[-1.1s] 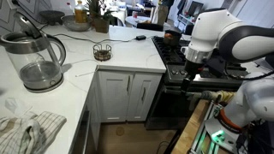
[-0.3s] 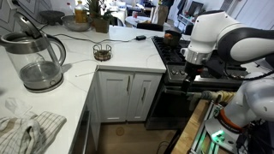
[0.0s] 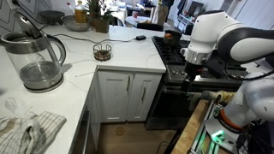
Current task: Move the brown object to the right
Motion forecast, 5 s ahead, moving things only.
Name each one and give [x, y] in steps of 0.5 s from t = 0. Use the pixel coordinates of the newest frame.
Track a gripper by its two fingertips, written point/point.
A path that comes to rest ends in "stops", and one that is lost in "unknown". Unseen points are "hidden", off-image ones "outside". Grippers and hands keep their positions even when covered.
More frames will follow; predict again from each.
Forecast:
gripper: [188, 86]/[183, 95] [175, 78]/[168, 85] [153, 60]/[142, 64] [145, 52]/[133, 53] [143, 50]/[130, 50] [134, 50]/[121, 47] [127, 50]/[114, 46] [121, 51]/[109, 47] [115, 50]/[110, 49] [113, 50]/[110, 49] [114, 52]/[110, 51]

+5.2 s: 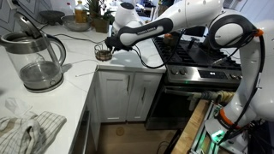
brown wire basket: [104, 53] [110, 48] [117, 44] [123, 41] [124, 41] [133, 37] [136, 39] [139, 42] stops
gripper: [113, 52]/[111, 52] [114, 52]/[113, 52] [124, 45]/[123, 44] [131, 43]/[130, 42] [132, 43]/[131, 43] [140, 40]/[139, 40] [143, 42]/[143, 42] [144, 46]/[143, 45] [144, 46]/[143, 44] [143, 44]/[138, 40] [137, 40]/[129, 35]

